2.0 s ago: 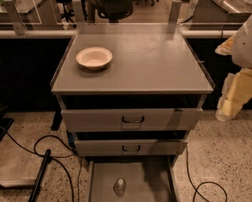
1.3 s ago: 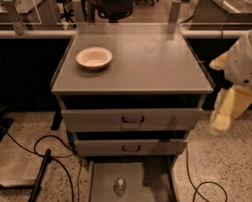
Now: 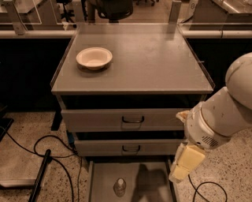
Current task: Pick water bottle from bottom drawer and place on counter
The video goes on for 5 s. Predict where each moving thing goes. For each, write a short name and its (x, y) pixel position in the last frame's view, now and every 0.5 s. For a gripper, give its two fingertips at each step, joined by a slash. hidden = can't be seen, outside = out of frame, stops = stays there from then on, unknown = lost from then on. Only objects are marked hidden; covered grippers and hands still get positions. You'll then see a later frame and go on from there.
robot gripper: (173, 180)/(176, 115) (174, 188)/(180, 129) (175, 195)/(184, 143) (173, 197)/(183, 146) (168, 200)/(179, 156) (165, 200)/(174, 161) (165, 200)/(173, 164) (159, 200)/(167, 170) (156, 200)/(162, 176) (153, 200)/(159, 176) (144, 200)/(151, 177)

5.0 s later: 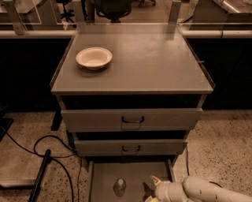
robot gripper: (144, 200)/(151, 177) (139, 200)/(146, 175) (135, 200)/(144, 174) (129, 200)/(140, 169) (129, 200)/(139, 169) (124, 199)/(134, 168) (121, 198)/(130, 166) (119, 199)/(128, 166) (116, 199)/(126, 167) (115, 200)/(124, 170) (114, 198)/(121, 172)

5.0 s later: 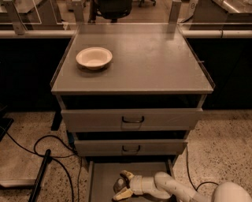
clear plastic water bottle: (120, 187) (120, 186) (120, 186) (123, 182) (126, 178) (130, 174) (132, 172) (136, 168) (143, 158) (148, 146) (148, 145)
robot gripper: (114, 198)/(121, 172) (113, 192)/(120, 175) (114, 189)/(120, 177) (117, 183)/(123, 172) (119, 178)/(127, 167) (122, 173)/(132, 162) (123, 171)/(133, 160) (127, 166)/(137, 155) (133, 156)/(146, 146) (138, 145)/(152, 134) (138, 143)/(152, 132)

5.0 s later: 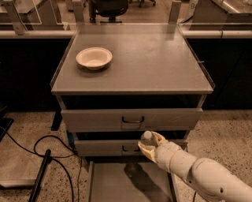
clear plastic water bottle: (148, 145) (157, 122) (167, 97) (169, 94) (176, 88) (178, 74) (182, 49) (181, 48) (176, 49) (171, 50) (167, 53)
robot gripper: (138, 143)/(152, 132) (145, 121)/(160, 109) (154, 95)/(172, 82) (156, 92)/(174, 79) (162, 88)/(182, 73) (163, 73)/(184, 59) (168, 46)/(189, 33) (167, 44)/(189, 32) (163, 44)/(182, 33) (158, 46)/(175, 35) (155, 50)/(171, 38)

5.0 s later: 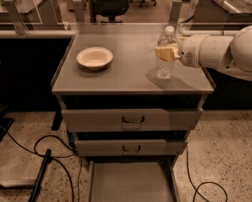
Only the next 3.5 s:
clear plastic water bottle: (167, 53) (162, 50) (161, 48) (160, 49) (160, 49) (160, 49) (159, 50) (161, 49)
robot gripper: (155, 50)/(171, 38) (151, 46)/(166, 35) (151, 45)/(165, 34) (151, 45)/(164, 34) (151, 45)/(164, 34) (150, 46)/(164, 34) (147, 50)/(162, 33) (144, 56)/(166, 28)

